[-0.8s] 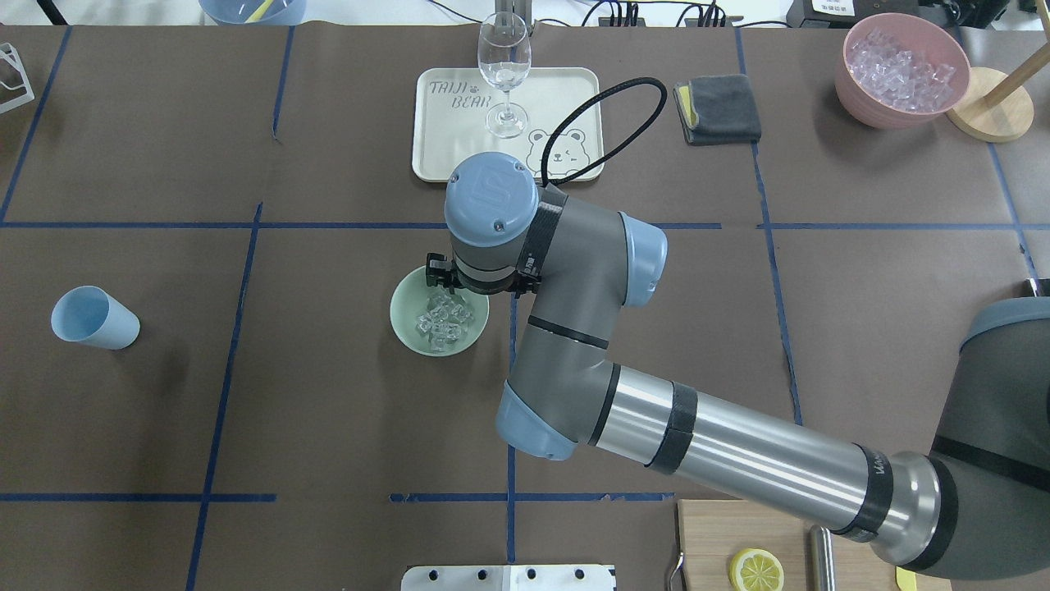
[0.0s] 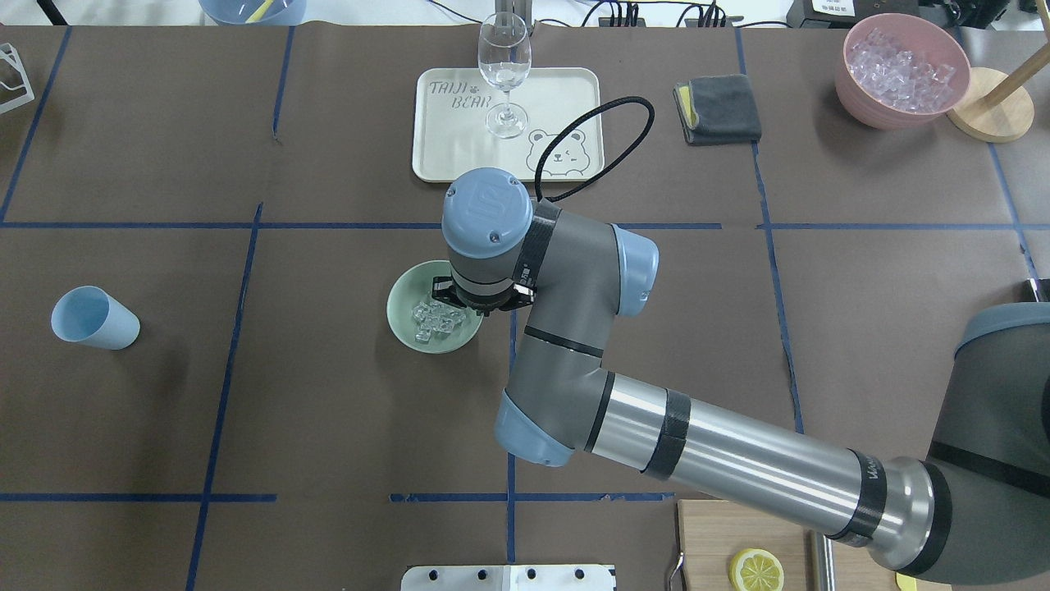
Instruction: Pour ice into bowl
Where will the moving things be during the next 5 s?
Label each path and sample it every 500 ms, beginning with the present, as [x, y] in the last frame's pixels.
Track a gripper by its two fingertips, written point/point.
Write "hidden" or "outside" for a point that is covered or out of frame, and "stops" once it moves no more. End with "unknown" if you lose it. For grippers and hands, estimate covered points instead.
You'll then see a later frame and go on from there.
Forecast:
green bowl with ice: [435, 307] [465, 277] [581, 245] [711, 265] [840, 285] [875, 301] stops
robot's right gripper: [481, 309]/[484, 309] [503, 280]/[506, 281] [632, 240]/[635, 240] [776, 234]/[779, 234] [883, 274]/[886, 273] [906, 291]/[908, 290] [908, 295]/[914, 294] [913, 272]/[952, 265] [990, 242]/[1045, 233] outside outside

